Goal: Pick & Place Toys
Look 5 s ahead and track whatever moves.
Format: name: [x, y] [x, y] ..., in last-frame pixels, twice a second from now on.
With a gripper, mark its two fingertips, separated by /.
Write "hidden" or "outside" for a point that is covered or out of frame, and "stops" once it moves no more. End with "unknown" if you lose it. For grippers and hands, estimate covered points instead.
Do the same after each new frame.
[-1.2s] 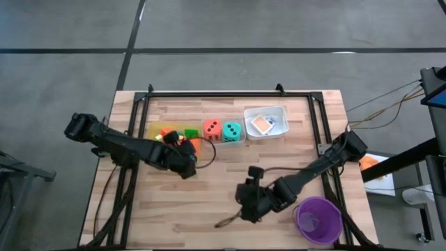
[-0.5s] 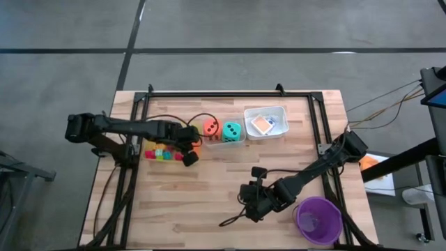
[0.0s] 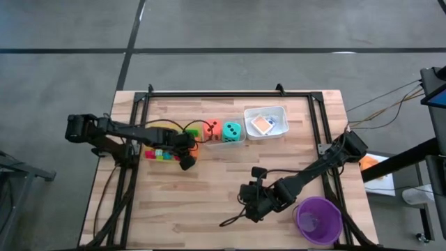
robot's left gripper: [187, 153]/[187, 153] [189, 154]/[189, 154] [187, 152]/[190, 157] [180, 148]/[186, 157] [180, 144]/[187, 154] [181, 135]/[183, 146] [175, 137]/[174, 152] [183, 147]/[182, 160] [181, 147]/[180, 159] [178, 146]/[176, 158] [180, 154]/[177, 166]
robot's right gripper: [244, 190]/[244, 189] [244, 190]/[244, 189] [244, 190]/[244, 189] [244, 190]/[244, 189] [244, 192]/[244, 191] [241, 189]/[241, 188] [261, 173]/[261, 172] [272, 175]/[272, 174] [280, 166]/[279, 166] [285, 160]/[285, 159] [281, 163]/[281, 162]

